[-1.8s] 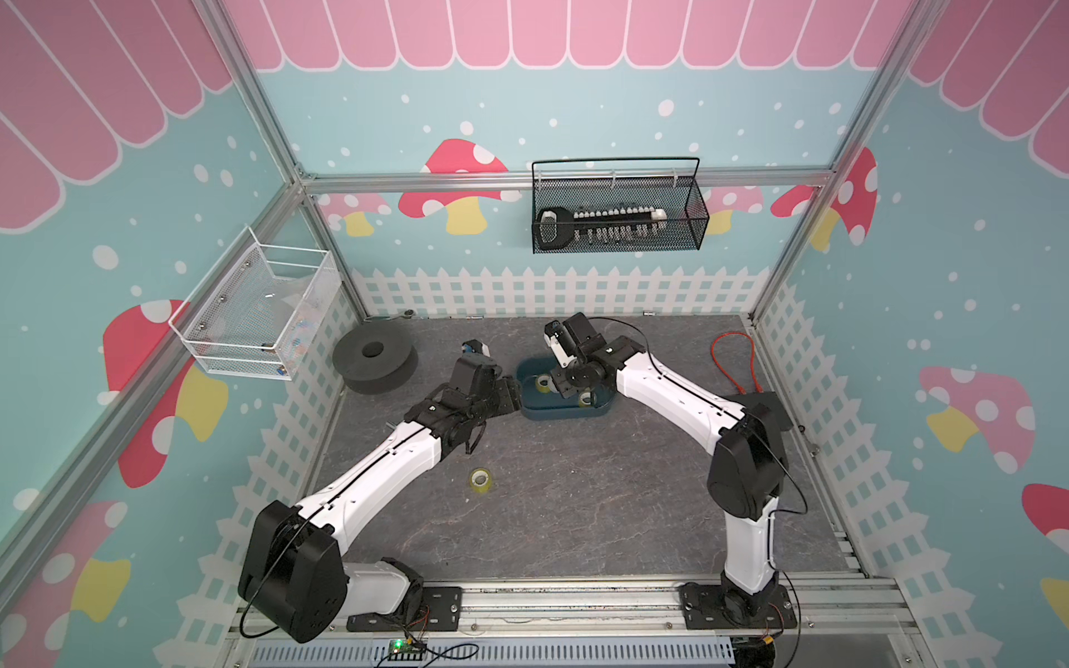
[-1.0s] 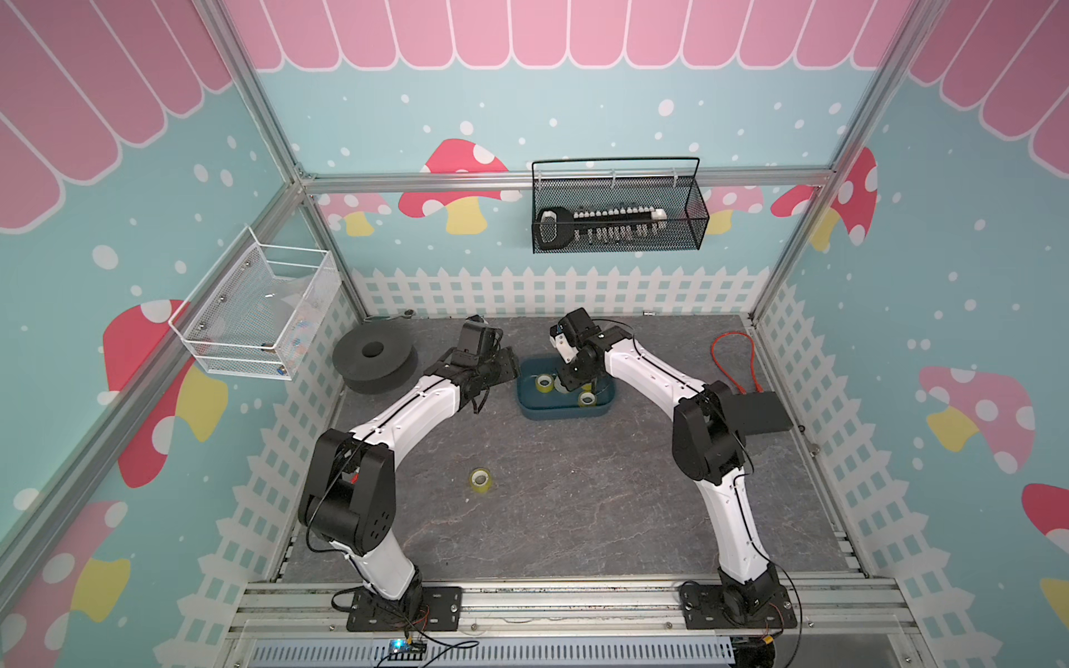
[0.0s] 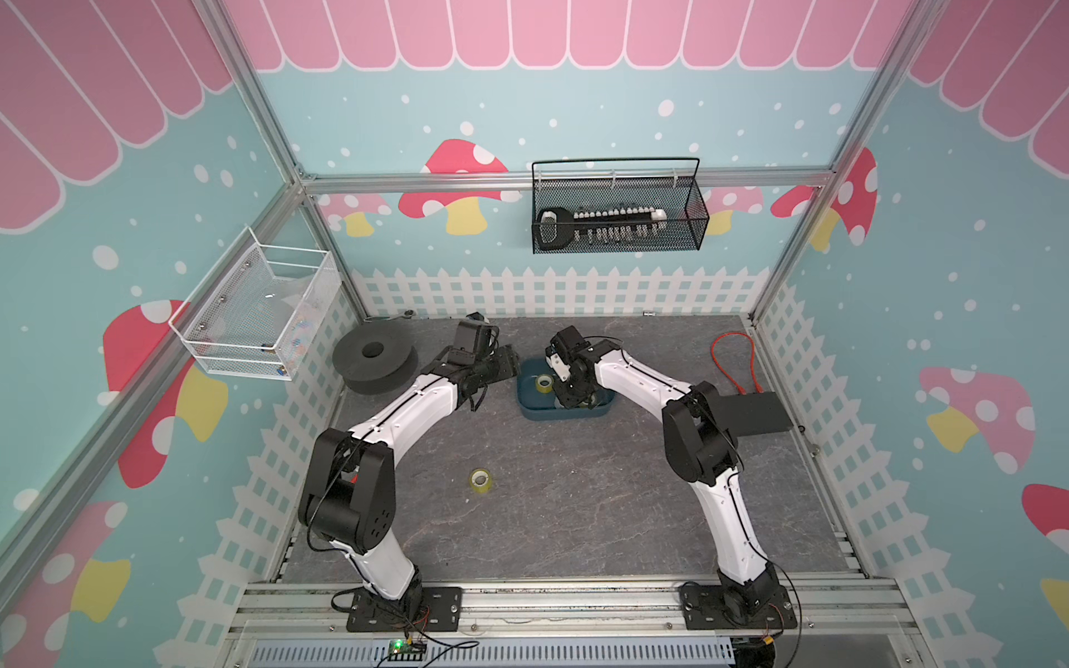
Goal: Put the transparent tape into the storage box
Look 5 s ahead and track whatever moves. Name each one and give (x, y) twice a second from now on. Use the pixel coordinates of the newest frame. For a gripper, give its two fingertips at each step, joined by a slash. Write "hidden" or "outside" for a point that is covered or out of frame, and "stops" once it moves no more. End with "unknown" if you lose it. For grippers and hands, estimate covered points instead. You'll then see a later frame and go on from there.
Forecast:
robot's left gripper: (494, 366)/(518, 358) (494, 366)/(518, 358) (494, 366)/(518, 358) (494, 366)/(518, 358) (494, 365)/(518, 358) (484, 384)/(508, 376) (469, 448)/(492, 435) (461, 489)/(481, 475) (459, 493)/(477, 481) (467, 488)/(480, 480) (475, 485)/(479, 483)
robot's right gripper: (568, 399)/(571, 397) (568, 401)/(571, 399) (567, 401)/(571, 399) (565, 401)/(573, 397) (563, 392)/(571, 387) (561, 377)/(570, 372) (563, 364)/(573, 360) (558, 394)/(568, 390) (558, 395)/(568, 391) stops

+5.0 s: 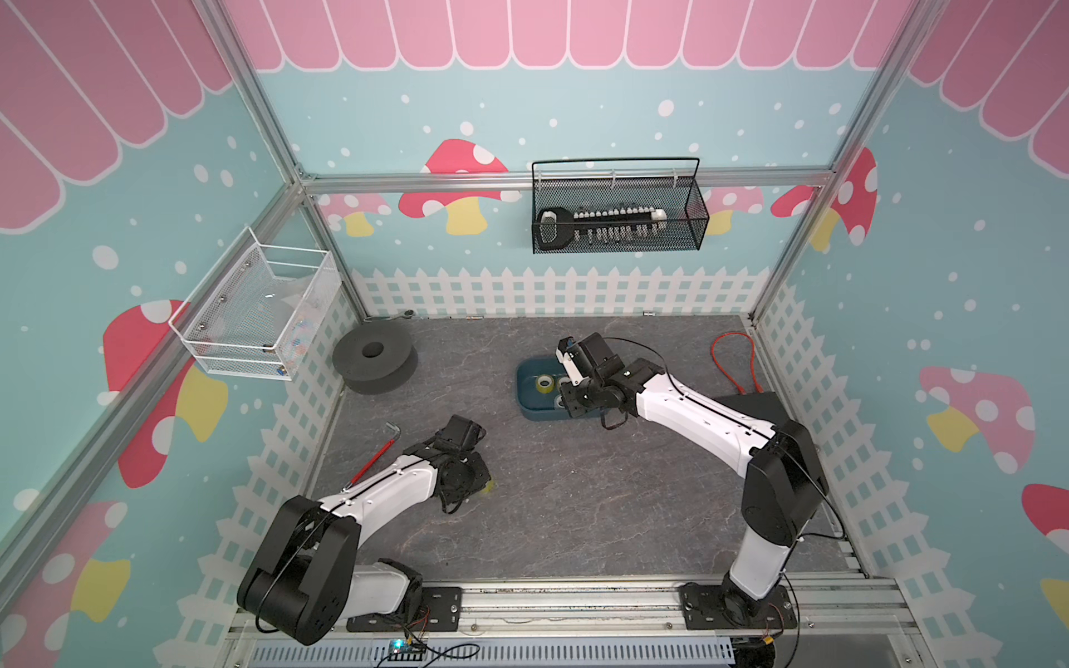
yellowish transparent tape roll: (484, 484) (493, 461) (518, 381) (538, 360) (543, 369) (545, 382) hidden hidden hidden hidden hidden
robot's left gripper: (474, 486)/(479, 483) (483, 463)/(484, 463) (508, 384)/(510, 383) (526, 359)/(530, 359) (531, 369)/(535, 369) (535, 384)/(539, 385) (536, 392)/(540, 392) (532, 400)/(537, 401) (530, 403)/(539, 405) stops
robot's right gripper: (565, 399)/(575, 395) (568, 394)/(578, 390) (574, 378)/(595, 372) (596, 357)/(616, 353) (601, 359)/(621, 356) (602, 368)/(621, 366) stops

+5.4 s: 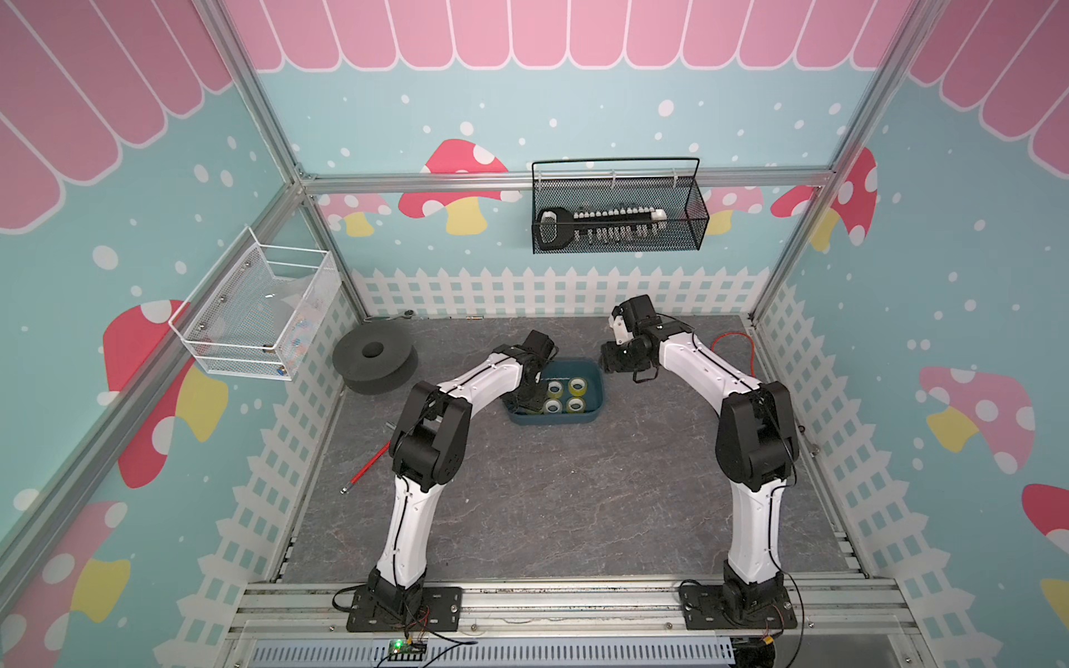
robot's left gripper: (518, 399)/(534, 404) (522, 383)/(540, 387) (510, 355)/(548, 356) (473, 376)/(513, 373) (417, 388)/(458, 383) (413, 396)/(451, 391) stops
robot's right gripper: (600, 364)/(619, 364) (600, 364)/(619, 363) (597, 368)/(628, 366) (617, 360)/(656, 357) (635, 369)/(676, 364) (676, 388)/(719, 390) (702, 402)/(745, 407) (691, 401)/(734, 401) stops

